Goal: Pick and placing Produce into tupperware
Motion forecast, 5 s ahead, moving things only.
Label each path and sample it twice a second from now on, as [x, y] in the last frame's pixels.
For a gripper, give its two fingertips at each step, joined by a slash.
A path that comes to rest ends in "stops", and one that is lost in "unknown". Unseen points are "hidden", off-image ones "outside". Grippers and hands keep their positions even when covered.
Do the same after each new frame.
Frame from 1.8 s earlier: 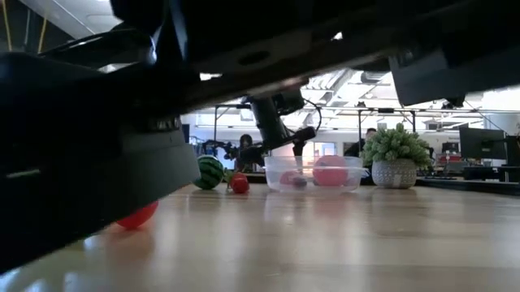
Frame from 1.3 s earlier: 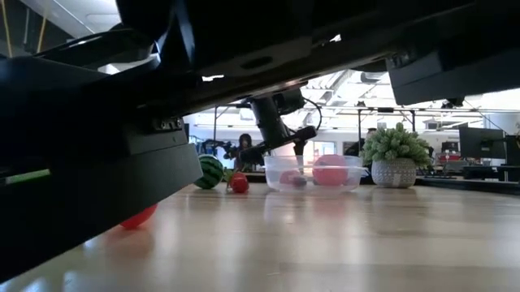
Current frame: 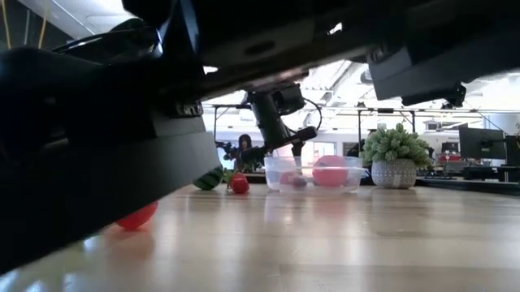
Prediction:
orange toy peach: [287, 170] [287, 162] [287, 153] [294, 151] [301, 148] [305, 151] [306, 159] [303, 173] stops
robot's left gripper: [282, 182]/[300, 176] [281, 179]/[300, 173] [278, 158]/[297, 153] [281, 147]/[300, 143] [291, 143]/[312, 140] [296, 159]/[318, 155] [295, 163]/[318, 159] [292, 163]/[319, 159] [275, 141]/[301, 137] [234, 120]/[255, 123] [201, 122]/[221, 128]
robot's right gripper: [401, 100]/[402, 104] [401, 100]/[402, 104] [402, 100]/[403, 105] [413, 99]/[412, 105] stops

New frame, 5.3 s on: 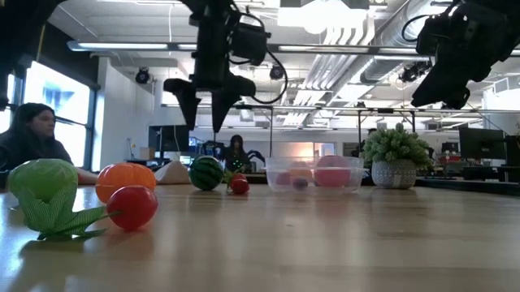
robot's left gripper: [191, 131]/[214, 134] [193, 147]/[218, 144] [197, 149]/[221, 144] [195, 155]/[222, 150] [189, 166]/[220, 163] [190, 171]/[219, 170] [191, 178]/[221, 177] [193, 178]/[223, 178] stops

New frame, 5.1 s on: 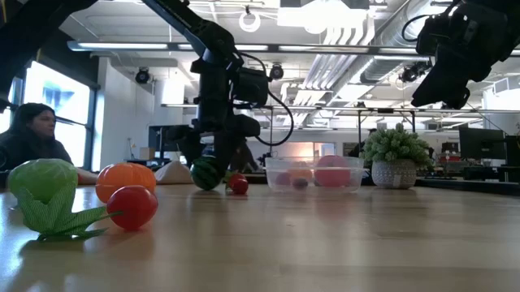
striped toy watermelon: [207, 173] [210, 162] [243, 151] [277, 140] [294, 146] [293, 164] [292, 170] stops
small purple toy fruit: [300, 183] [300, 183] [300, 183] [300, 183] [300, 183] [312, 183] [318, 183] stops
robot's left gripper: [196, 178]/[219, 178] [199, 167]/[223, 166] [244, 122]/[267, 114] [276, 127]/[299, 115] [285, 161]/[309, 150] [284, 164]/[312, 152] [282, 154]/[309, 142] [247, 116]/[271, 112] [239, 114]/[268, 112] [234, 113]/[263, 115] [235, 112]/[264, 115]

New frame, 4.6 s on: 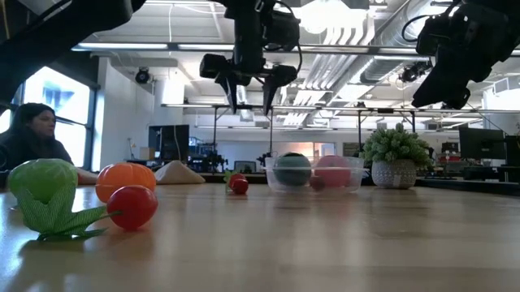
robot's left gripper: [235, 113]/[263, 115] [234, 113]/[263, 116] [212, 130]/[242, 140] [217, 154]/[247, 163] [222, 176]/[251, 181] [221, 177]/[251, 182] [221, 177]/[251, 182] [226, 178]/[254, 182] [220, 178]/[246, 182] [223, 178]/[244, 182] [224, 179]/[246, 182]

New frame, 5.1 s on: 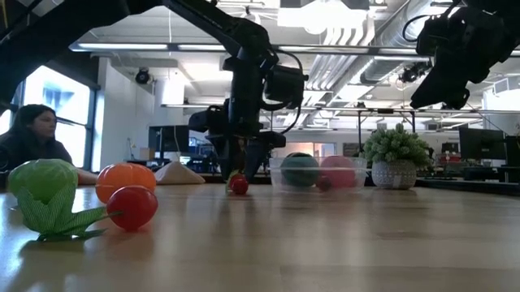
red toy strawberry: [236, 182] [236, 182] [235, 182] [233, 182] [233, 182] [234, 182] [250, 167] [269, 147] [288, 127] [298, 147] [296, 151]
robot's left gripper: [225, 179]/[246, 182] [228, 179]/[248, 182] [226, 179]/[243, 182] [219, 186]/[232, 189] [219, 188]/[233, 191] [222, 189]/[236, 191] [222, 189]/[237, 191] [231, 175]/[245, 177] [283, 136]/[295, 133] [291, 156]/[304, 152] [287, 164]/[301, 161]

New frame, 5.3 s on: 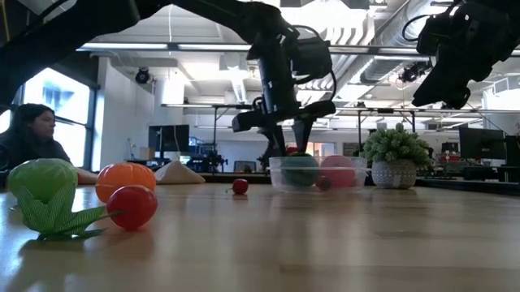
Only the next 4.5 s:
robot's left gripper: [286, 164]/[300, 161] [286, 164]/[300, 161] [282, 164]/[305, 159] [256, 123]/[281, 122] [219, 139]/[245, 139] [228, 159]/[256, 157] [226, 179]/[254, 179] [229, 181]/[256, 182] [225, 188]/[253, 189] [225, 188]/[254, 190]

